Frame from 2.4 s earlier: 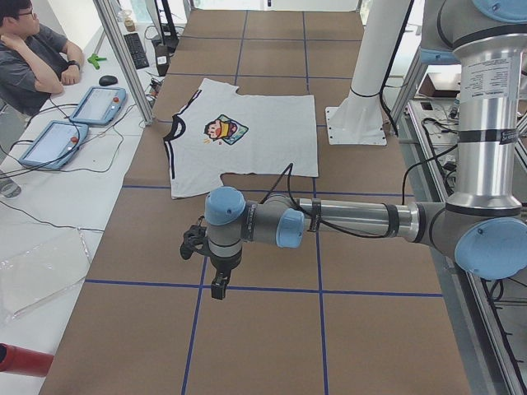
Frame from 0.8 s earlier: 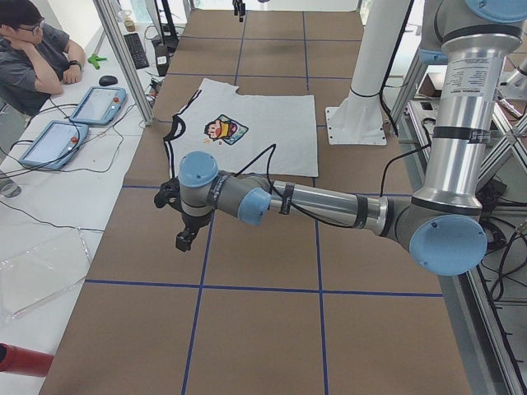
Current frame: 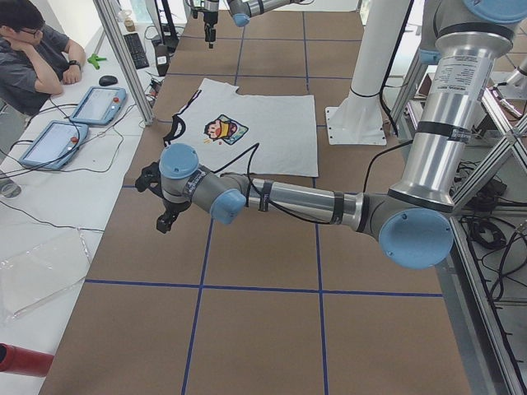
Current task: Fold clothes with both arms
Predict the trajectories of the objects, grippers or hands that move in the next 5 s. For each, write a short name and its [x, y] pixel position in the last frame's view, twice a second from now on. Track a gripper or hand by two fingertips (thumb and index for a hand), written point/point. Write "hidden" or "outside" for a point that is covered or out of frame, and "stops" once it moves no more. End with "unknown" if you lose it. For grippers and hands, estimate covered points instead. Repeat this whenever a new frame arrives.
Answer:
robot's left gripper: [168, 228]/[185, 206] [165, 224]/[183, 203] [165, 224]/[182, 202] [164, 221]/[181, 199] [163, 219]/[180, 196] [162, 218]/[179, 196] [163, 218]/[180, 195] [163, 219]/[180, 196] [164, 221]/[181, 199] [165, 221]/[181, 199] [162, 217]/[178, 194]
robot's right gripper: [211, 50]/[207, 44] [203, 71]/[200, 64] [205, 83]/[203, 76] [206, 84]/[204, 76] [207, 85]/[205, 78] [206, 85]/[205, 80] [204, 83]/[204, 83] [203, 82]/[203, 82] [198, 92]/[198, 92] [200, 106]/[200, 106] [201, 110]/[201, 103]

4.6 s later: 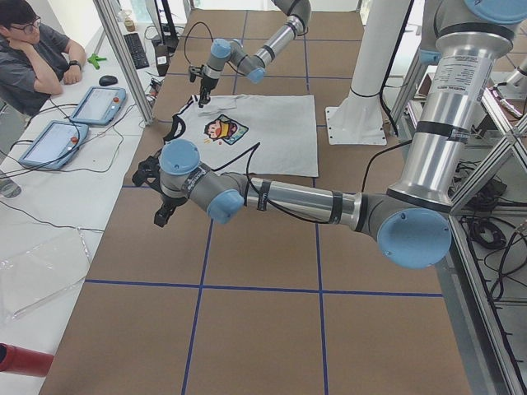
robot's left gripper: [165, 221]/[181, 198] [160, 213]/[177, 190] [169, 194]/[180, 173] [160, 183]/[167, 164] [163, 195]/[168, 177] [169, 198]/[174, 182] [171, 200]/[175, 186] [172, 201]/[176, 188] [174, 200]/[177, 188] [174, 199]/[177, 190] [175, 196]/[176, 193]
robot's right gripper: [201, 108]/[201, 106] [201, 109]/[201, 101] [207, 90]/[210, 82] [217, 75]/[222, 68] [224, 74]/[228, 67] [226, 78]/[229, 70] stops

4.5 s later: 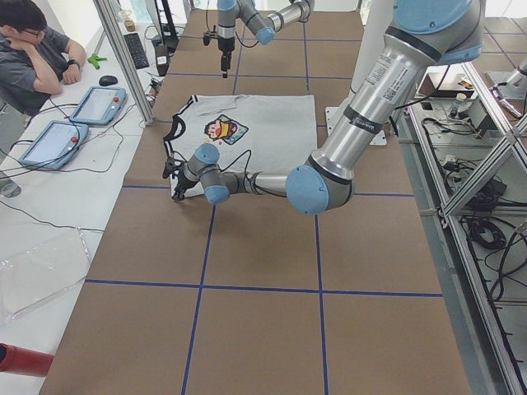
robot's left gripper: [174, 199]/[177, 190] [175, 196]/[176, 193] [176, 184]/[176, 183] [185, 154]/[185, 153] [191, 139]/[191, 138] [189, 139]/[189, 139] [189, 140]/[189, 133] [201, 149]/[203, 132] [224, 153]/[226, 134] [245, 157]/[247, 137] [248, 158]/[250, 138]
robot's right gripper: [226, 79]/[228, 71] [226, 79]/[228, 71] [226, 79]/[228, 71] [226, 79]/[228, 71] [226, 78]/[228, 70] [226, 78]/[229, 70] [226, 78]/[229, 70] [233, 77]/[235, 69] [258, 75]/[259, 68] [289, 87]/[289, 79] [305, 97]/[305, 88]

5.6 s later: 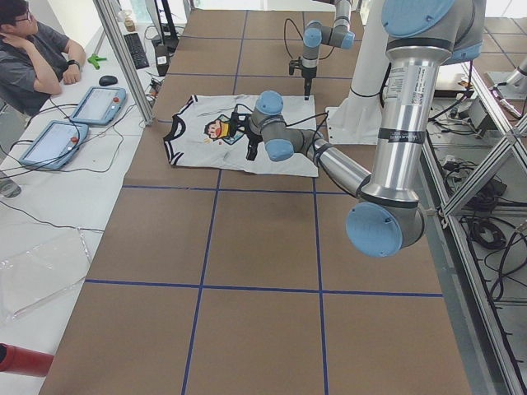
hand on the left: [12, 40]/[2, 35] [12, 43]/[2, 39] [12, 44]/[3, 39] [12, 44]/[4, 39] [13, 43]/[6, 38] [14, 42]/[8, 37] [18, 42]/[13, 38] [25, 41]/[20, 39] [31, 42]/[26, 41] [32, 46]/[26, 45] [29, 46]/[23, 45]
hand on the right: [63, 78]/[66, 83] [63, 78]/[66, 83] [63, 78]/[66, 83] [63, 77]/[65, 82] [59, 73]/[62, 78] [56, 68]/[58, 74] [49, 57]/[49, 62] [41, 43]/[38, 47] [35, 31]/[30, 34] [40, 38]/[35, 39] [39, 37]/[34, 39]
robot's left gripper: [248, 158]/[250, 138] [248, 158]/[250, 138] [248, 158]/[250, 138] [248, 158]/[250, 138] [248, 158]/[250, 138] [248, 158]/[250, 138] [251, 162]/[253, 142] [277, 168]/[276, 149] [304, 173]/[299, 155] [311, 177]/[306, 160] [314, 180]/[309, 164]

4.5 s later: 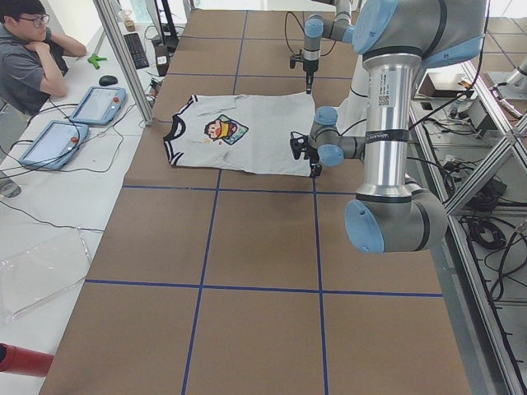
white printed t-shirt: [244, 134] [244, 134] [244, 134] [244, 134] [244, 133] [244, 133] [251, 130] [261, 125] [270, 121] [268, 121] [256, 123]
hand on the left: [32, 46]/[26, 45] [29, 46]/[23, 45] [26, 47]/[19, 45] stops
hand on the right: [40, 38]/[35, 39] [39, 37]/[34, 39] [38, 37]/[33, 38] [38, 36]/[32, 38] [37, 36]/[32, 38] [37, 36]/[31, 38] [37, 36]/[31, 37] [36, 36]/[30, 37] [36, 36]/[30, 36] [35, 35]/[29, 35] [35, 35]/[27, 32]
robot's left gripper: [311, 177]/[306, 160] [314, 180]/[309, 164] [316, 180]/[311, 167] [316, 181]/[312, 170] [315, 178]/[313, 171] [313, 168]/[313, 168] [314, 159]/[314, 159] [320, 146]/[320, 145] [339, 133]/[339, 132] [337, 123]/[337, 123] [309, 127]/[309, 126]
robot's right gripper: [309, 95]/[309, 94] [309, 95]/[309, 94] [309, 95]/[309, 94] [309, 95]/[309, 94] [309, 95]/[309, 94] [309, 94]/[309, 94] [310, 85]/[310, 85] [318, 72]/[318, 72] [328, 59]/[328, 59] [313, 59]/[313, 58] [284, 58]/[284, 58]

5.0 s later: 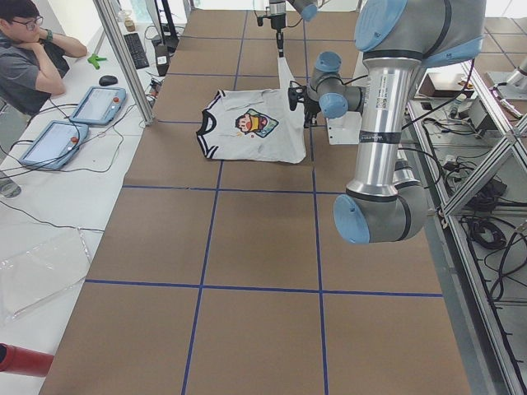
white printed t-shirt: [255, 123] [251, 124] [247, 124] [243, 124] [240, 123] [238, 124] [237, 124] stops
robot's left gripper: [306, 127]/[305, 127] [277, 126]/[277, 125] [251, 130]/[251, 130] [239, 132]/[239, 131] [226, 135]/[226, 134] [217, 144]/[217, 143] [210, 150]/[210, 149] [208, 143]/[208, 143] [208, 144]/[208, 140] [209, 148]/[208, 131] [210, 145]/[208, 128]
robot's right gripper: [282, 58]/[282, 58] [265, 61]/[265, 61] [255, 63]/[255, 63] [241, 64]/[241, 64] [228, 66]/[228, 66] [221, 70]/[221, 70] [219, 72]/[219, 72] [218, 72]/[218, 72] [219, 74]/[221, 72] [221, 75]/[226, 70] [244, 85]/[248, 79]

